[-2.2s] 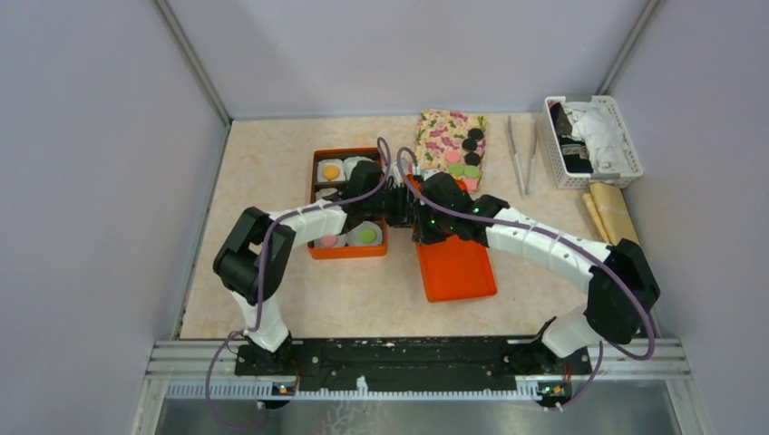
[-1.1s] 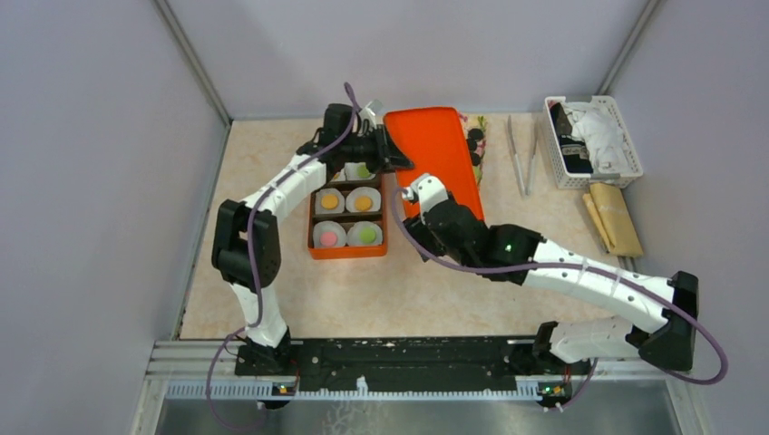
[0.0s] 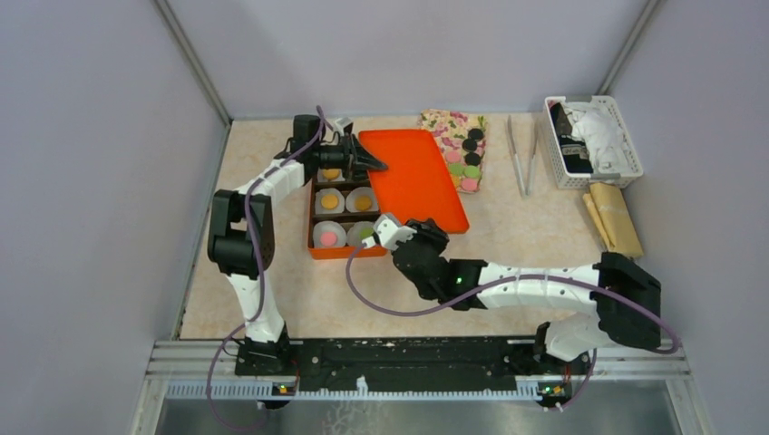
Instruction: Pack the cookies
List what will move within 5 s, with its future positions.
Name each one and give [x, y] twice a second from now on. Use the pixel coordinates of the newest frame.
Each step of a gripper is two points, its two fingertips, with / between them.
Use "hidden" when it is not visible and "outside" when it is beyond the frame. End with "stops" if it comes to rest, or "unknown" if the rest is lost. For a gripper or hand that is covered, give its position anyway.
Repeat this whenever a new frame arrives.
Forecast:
orange lid: [413, 181] [405, 181] [408, 155] [428, 124] [443, 129] [447, 162] [454, 140] [447, 144] [447, 143] [448, 142] [453, 137]
orange box of cookies: [347, 203] [347, 203] [347, 203] [347, 203] [347, 203] [347, 203] [347, 203] [347, 203] [355, 199] [365, 195] [370, 192]
robot's left gripper: [388, 172]/[388, 168] [383, 174]/[386, 166] [384, 158]/[384, 141] [348, 108]/[348, 108] [311, 172]/[311, 172] [296, 188]/[296, 188] [287, 214]/[287, 214] [298, 250]/[298, 250] [323, 244]/[323, 244] [348, 223]/[348, 223] [359, 225]/[359, 225]
robot's right gripper: [423, 224]/[430, 216] [420, 213]/[423, 210] [415, 186]/[419, 183] [435, 152]/[440, 150] [455, 127]/[459, 127] [472, 139]/[473, 141] [506, 121]/[505, 123] stops

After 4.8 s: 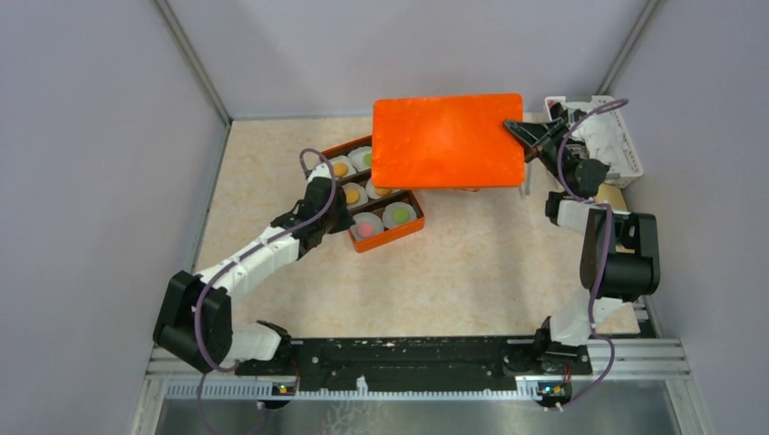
orange lid: [448, 142] [458, 132] [466, 124] [474, 119] [482, 115] [486, 112] [487, 107] [487, 107] [485, 108] stops
orange box of cookies: [370, 192] [371, 192] [371, 191] [375, 193] [379, 194] [391, 202] [399, 209] [400, 210] [400, 210] [386, 224] [378, 230]
robot's left gripper: [351, 217]/[351, 217] [371, 235]/[371, 235] [385, 239]/[385, 239] [403, 219]/[403, 219] [430, 215]/[430, 215] [460, 218]/[460, 218] [443, 213]/[443, 213] [377, 191]/[377, 191] [343, 190]/[343, 190] [331, 220]/[331, 220] [347, 240]/[347, 240]
robot's right gripper: [505, 121]/[503, 123] [509, 109]/[507, 111] [525, 106]/[523, 108] [530, 103]/[527, 105] [541, 100]/[538, 102] stops

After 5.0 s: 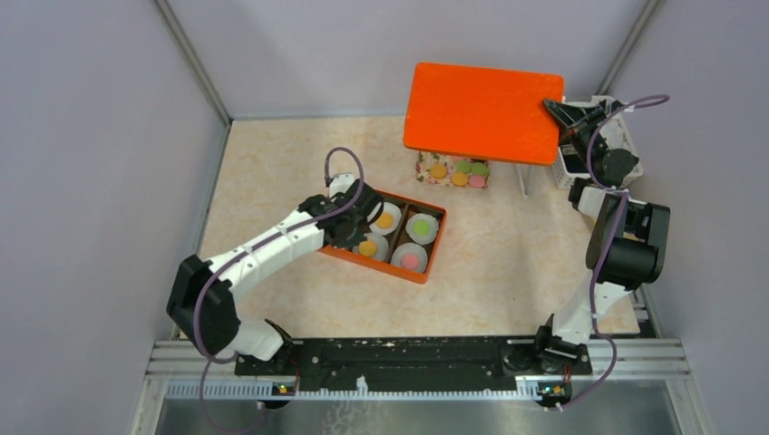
orange lid: [483, 113] [483, 113] [483, 113] [483, 114] [428, 144] [382, 170] [375, 180] [368, 191] [378, 194] [384, 196] [387, 199]
orange box of cookies: [377, 231] [377, 231] [383, 214] [384, 209] stops
robot's left gripper: [348, 239]/[348, 239] [383, 277]/[383, 277] [417, 257]/[417, 257] [426, 241]/[426, 241] [351, 121]/[351, 121] [321, 151]/[321, 151] [322, 151]/[322, 151] [329, 160]/[329, 160] [340, 168]/[340, 168] [351, 185]/[351, 185] [360, 203]/[360, 203]
robot's right gripper: [543, 100]/[540, 102] [543, 100]/[540, 102] [543, 100]/[540, 102] [542, 100]/[540, 102] [492, 107]/[490, 109] [409, 136]/[409, 138] [397, 143]/[399, 146] [404, 171]/[405, 174] [425, 176]/[426, 179] [428, 179]/[429, 181] [433, 182]/[434, 184]

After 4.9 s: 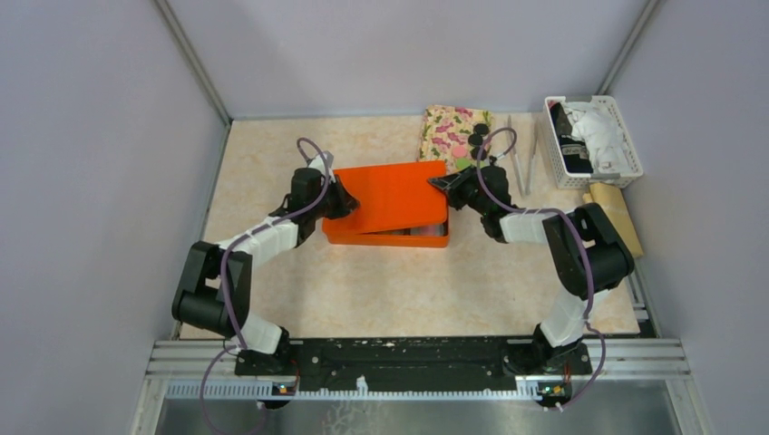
robot's left gripper: [359, 203]/[359, 203] [367, 203]/[367, 203] [371, 204]/[371, 204] [379, 202]/[379, 202] [346, 188]/[346, 188] [331, 199]/[331, 199] [325, 202]/[325, 202] [294, 211]/[294, 211] [330, 205]/[330, 205] [334, 196]/[334, 196] [325, 195]/[325, 195]
robot's right gripper: [432, 181]/[433, 184] [435, 179]/[443, 193] [444, 175]/[456, 192] [469, 180]/[475, 187] [471, 194]/[472, 194] [467, 209]/[467, 209] [461, 212]/[461, 212] [458, 211]/[458, 211] [453, 210]/[453, 210] [454, 207]/[454, 207] [461, 207]/[461, 207]

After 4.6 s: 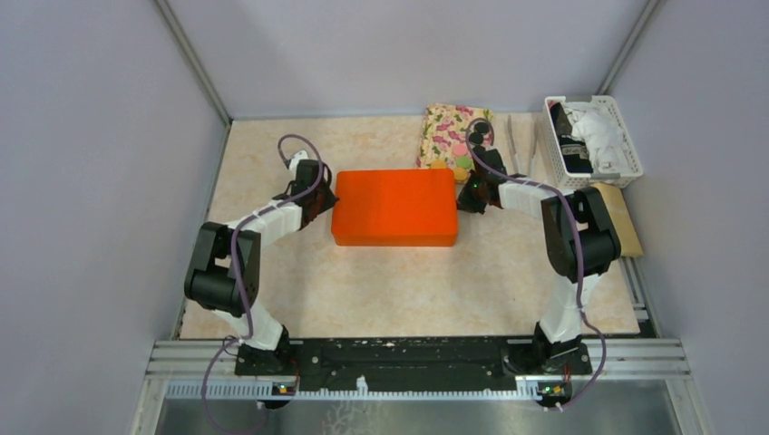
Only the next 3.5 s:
robot's left gripper: [333, 199]/[333, 199] [329, 193]/[329, 193] [367, 204]/[367, 204] [377, 203]/[377, 203] [377, 204]/[377, 204] [361, 190]/[372, 188] [301, 166]/[336, 156] [287, 180]/[322, 168]
robot's right gripper: [455, 207]/[455, 207] [469, 204]/[469, 204] [476, 182]/[476, 182] [450, 202]/[450, 202] [452, 210]/[452, 210] [439, 191]/[470, 193] [467, 163]/[507, 162] [480, 172]/[520, 171]

